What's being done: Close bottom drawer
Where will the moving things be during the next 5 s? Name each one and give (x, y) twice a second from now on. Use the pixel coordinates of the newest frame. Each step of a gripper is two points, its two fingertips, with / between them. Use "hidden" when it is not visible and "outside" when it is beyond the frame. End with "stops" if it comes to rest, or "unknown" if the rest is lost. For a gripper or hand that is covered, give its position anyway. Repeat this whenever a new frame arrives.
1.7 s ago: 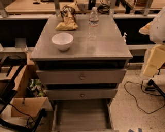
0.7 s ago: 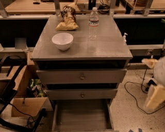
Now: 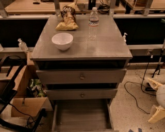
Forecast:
robot gripper with yellow fingers: (145, 78)/(148, 121) (144, 79)/(147, 123) (143, 87)/(142, 130) (135, 99)/(131, 131) (128, 111)/(125, 131) (120, 122)/(120, 129) (117, 126)/(118, 129) (115, 128)/(116, 130) (112, 129)/(113, 131) outside outside

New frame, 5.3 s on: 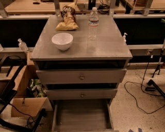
gray wooden drawer: (83, 118) (83, 118) (83, 117) (83, 116) (83, 115) (83, 114) (82, 113) (82, 111) (82, 109) (82, 107) (82, 106)
robot gripper with yellow fingers: outside outside outside (105, 131)/(106, 131) (103, 129)/(103, 131) (101, 127)/(101, 130) (100, 128)/(100, 130) (97, 124)/(97, 126) (95, 120)/(95, 123) (93, 118)/(93, 120) (92, 116)/(92, 118)

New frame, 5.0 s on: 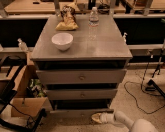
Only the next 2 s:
gray wooden drawer: (82, 106) (82, 105) (82, 105) (82, 104) (82, 103)
robot gripper with yellow fingers: (92, 116)/(92, 118) (91, 114)/(91, 116) (91, 112)/(91, 114) (91, 109)/(92, 111) (93, 107)/(93, 109)

